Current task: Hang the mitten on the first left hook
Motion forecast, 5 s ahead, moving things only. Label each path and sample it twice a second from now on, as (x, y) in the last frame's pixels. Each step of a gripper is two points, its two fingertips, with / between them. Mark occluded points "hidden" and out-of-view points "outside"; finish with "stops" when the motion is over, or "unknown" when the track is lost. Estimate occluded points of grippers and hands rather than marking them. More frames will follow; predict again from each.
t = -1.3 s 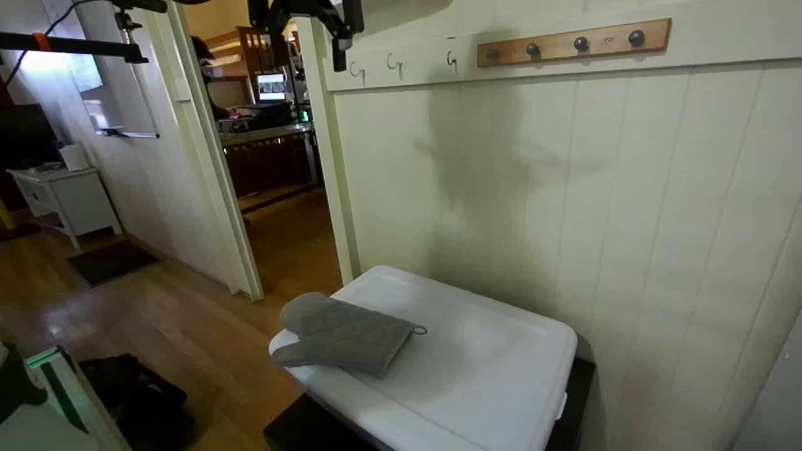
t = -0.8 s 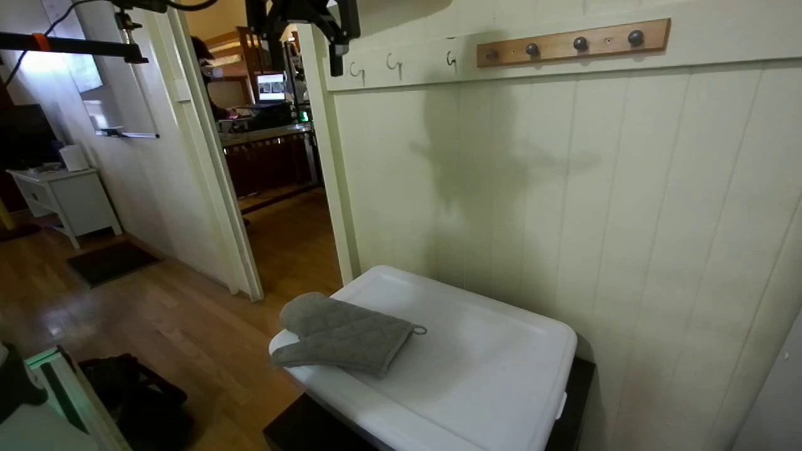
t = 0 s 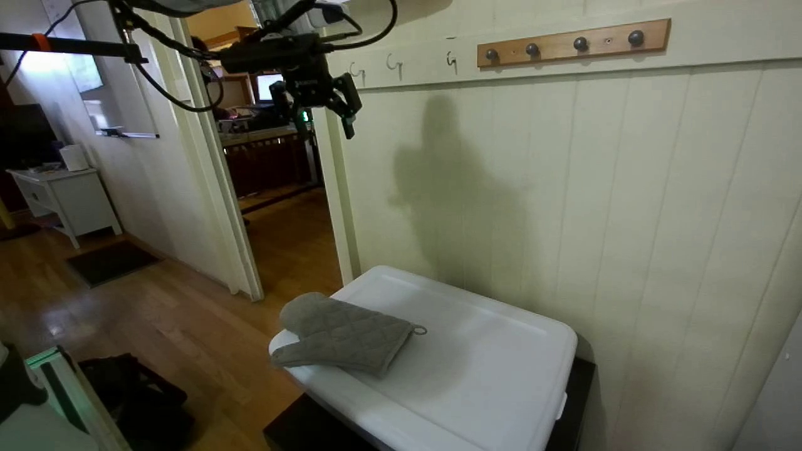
grey oven mitten: (345, 336) (345, 336) (345, 336) (345, 336) (345, 336) (345, 336) (345, 336) (345, 336) (345, 333) (350, 327) (356, 315)
gripper: (350, 137)/(309, 140) (357, 138)/(319, 138) (347, 189)/(324, 179) (344, 231)/(331, 217) (344, 258)/(333, 242) (343, 270)/(333, 253) (346, 298)/(337, 278) (358, 314)/(348, 293) (362, 324)/(354, 307) (363, 316)/(361, 311) (367, 298)/(365, 295)

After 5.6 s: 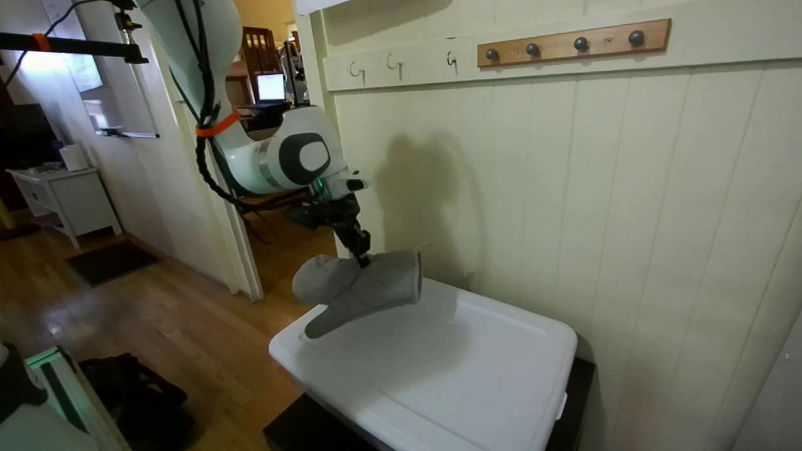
grey oven mitten: (358, 287) (362, 251) (371, 200) (360, 169) (351, 149) (348, 134) (348, 126) (348, 122) (351, 109) (349, 106) (344, 104)
gripper: (366, 265)/(363, 264) (367, 232)/(364, 232) (370, 189)/(367, 192) (356, 159)/(353, 162) (345, 142)/(343, 146) (341, 129)/(339, 132) (341, 124)/(340, 128) (341, 117)/(339, 122) (346, 107)/(344, 112) (343, 102)/(341, 106) (339, 98)/(338, 102)

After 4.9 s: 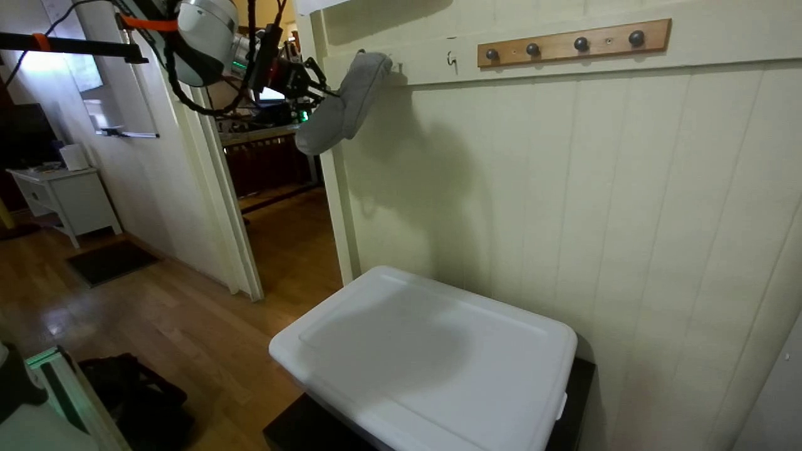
grey oven mitten: (345, 104) (341, 103) (340, 103) (339, 104) (336, 111) (332, 118) (329, 120) (330, 108) (336, 100) (341, 95) (347, 91)
gripper: (340, 99)/(338, 104) (337, 98)/(335, 102) (336, 99)/(334, 103) (334, 106)/(332, 110) (329, 111)/(327, 115) (326, 112)/(324, 116) (319, 116)/(317, 120) (318, 103)/(317, 108) (326, 91)/(324, 96) (331, 89)/(330, 94) (336, 90)/(334, 95)

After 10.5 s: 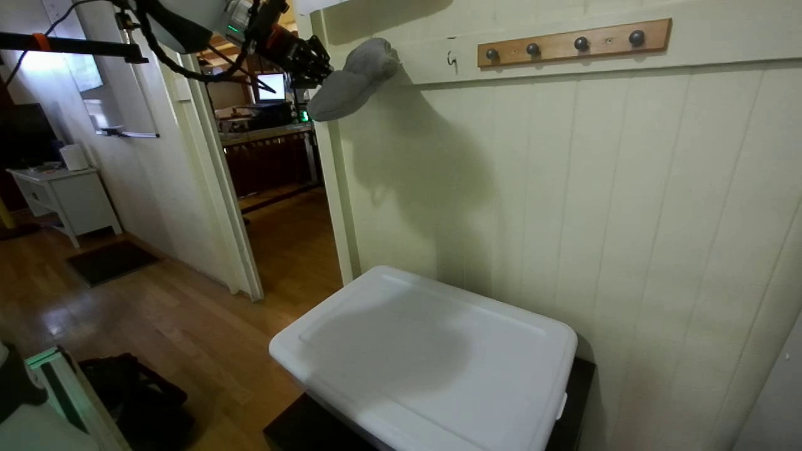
grey oven mitten: (353, 80) (354, 83) (355, 81) (356, 79) (356, 87) (356, 103) (364, 141) (358, 143) (350, 143) (353, 143) (357, 144)
gripper: (343, 83)/(341, 87) (343, 90)/(341, 94) (343, 85)/(341, 89) (344, 80)/(342, 84) (346, 92)/(344, 96) (344, 102)/(342, 106) (341, 97)/(328, 116) (331, 99)/(308, 129) (324, 109)/(301, 136) (322, 119)/(300, 140) (323, 120)/(301, 138)

